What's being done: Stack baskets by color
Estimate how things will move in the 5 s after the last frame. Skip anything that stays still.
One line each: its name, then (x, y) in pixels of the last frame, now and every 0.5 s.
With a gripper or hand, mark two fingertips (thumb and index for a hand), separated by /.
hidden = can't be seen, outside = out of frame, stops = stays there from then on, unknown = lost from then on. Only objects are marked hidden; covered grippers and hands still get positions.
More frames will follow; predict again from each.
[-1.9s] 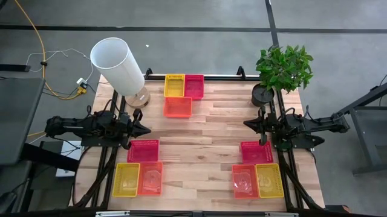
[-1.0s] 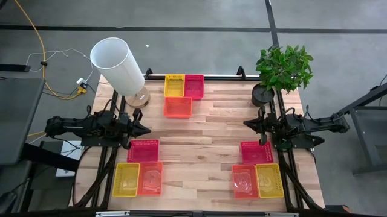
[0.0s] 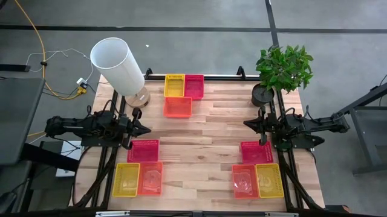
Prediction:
pink plastic basket: (256, 153) (256, 153) (256, 153) (257, 153) (258, 153) (257, 154) (258, 154) (258, 154) (255, 152) (234, 136) (197, 96)
yellow plastic basket: (269, 180) (269, 180) (269, 180) (269, 180) (269, 180) (270, 182) (270, 182) (270, 182) (270, 184) (271, 193) (271, 193)
robot's right gripper: (243, 123)/(243, 123) (249, 116)/(249, 116) (244, 131)/(244, 123) (254, 146)/(256, 138) (252, 143)/(253, 135) (250, 145)/(250, 137) (251, 148)/(252, 140) (249, 149)/(250, 141) (250, 145)/(250, 144) (230, 128)/(230, 128) (204, 81)/(204, 81)

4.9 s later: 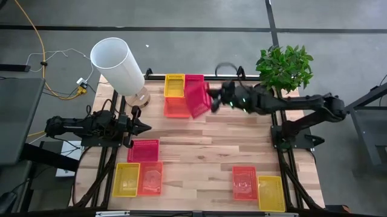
pink plastic basket: (198, 99) (193, 84) (193, 82) (193, 84) stops
pink plastic basket: (143, 150) (143, 150) (143, 150) (143, 150) (143, 150) (143, 150) (143, 150) (143, 150) (143, 150) (143, 149) (154, 140)
robot's left gripper: (151, 128)/(151, 128) (151, 128)/(151, 128) (151, 128)/(151, 128) (151, 128)/(151, 128) (151, 128)/(151, 128) (151, 124)/(151, 124) (152, 123)/(152, 126) (156, 129)/(154, 138) (152, 134)/(152, 143) (150, 138)/(150, 142) (160, 128)/(160, 128)
robot's right gripper: (206, 88)/(206, 88) (199, 74)/(199, 74) (201, 76)/(201, 76) (199, 77)/(202, 77) (204, 91)/(209, 86) (217, 128)/(218, 120) (220, 126)/(221, 118) stops

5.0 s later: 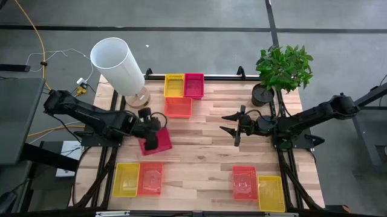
pink plastic basket: (154, 140) (168, 119) (183, 97) (194, 80) (195, 82) (195, 82) (195, 83) stops
robot's left gripper: (160, 128)/(160, 128) (187, 83)/(187, 83) (188, 66)/(188, 66) (186, 75)/(186, 75) (187, 76)/(188, 76) (190, 72)/(195, 73) (186, 69)/(190, 71) (188, 77)/(188, 77) (189, 81)/(189, 81) (201, 90)/(201, 90) (179, 104)/(179, 104)

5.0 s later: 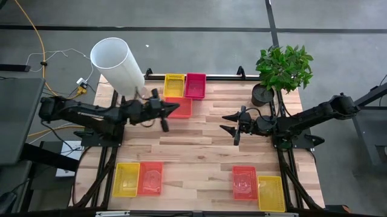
yellow plastic basket: (126, 180) (126, 180) (126, 180) (126, 180) (126, 180) (126, 180) (126, 180) (125, 179) (122, 172) (143, 150) (170, 109)
robot's left gripper: (179, 104)/(179, 104) (166, 114)/(166, 114) (166, 114)/(166, 114) (166, 134)/(165, 138) (139, 148)/(138, 157) (132, 159)/(131, 167) (131, 157)/(130, 166) (132, 161)/(131, 165) (124, 157)/(124, 157) (141, 141)/(141, 141) (174, 93)/(174, 93)

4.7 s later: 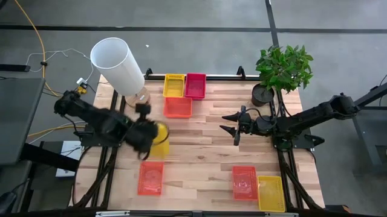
yellow plastic basket: (157, 140) (179, 89) (173, 79) (173, 83) (173, 85) stops
human hand: outside outside (145, 200)/(141, 189) (148, 191)/(144, 182) (150, 192)/(146, 183) (151, 192)/(148, 182) (152, 191)/(148, 181) (155, 193)/(152, 180) outside outside outside
robot's left gripper: (155, 124)/(155, 124) (177, 74)/(177, 74) (173, 64)/(173, 64) (174, 69)/(174, 69) (176, 71)/(176, 71) (177, 73)/(177, 73) (178, 71)/(177, 75) (179, 66)/(178, 72) (199, 58)/(200, 66) (209, 92)/(207, 101) (198, 127)/(195, 135)

